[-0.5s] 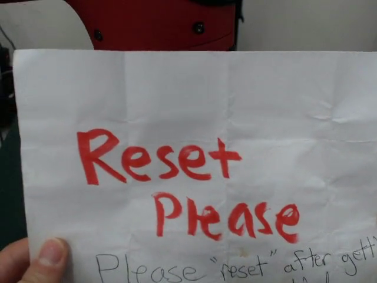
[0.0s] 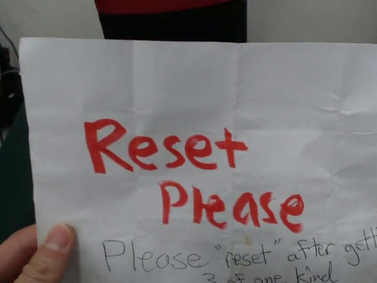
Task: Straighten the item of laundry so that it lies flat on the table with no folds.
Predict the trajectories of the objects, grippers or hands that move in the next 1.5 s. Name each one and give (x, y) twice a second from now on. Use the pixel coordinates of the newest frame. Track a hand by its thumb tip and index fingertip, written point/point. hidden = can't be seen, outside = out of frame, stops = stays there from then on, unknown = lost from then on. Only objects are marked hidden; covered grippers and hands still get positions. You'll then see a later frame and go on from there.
white paper sign with red lettering: (216, 169) (207, 179) (221, 169) (307, 157)
hand on the left: (64, 227)/(44, 228) (54, 237)/(33, 237) (41, 239)/(21, 237) outside

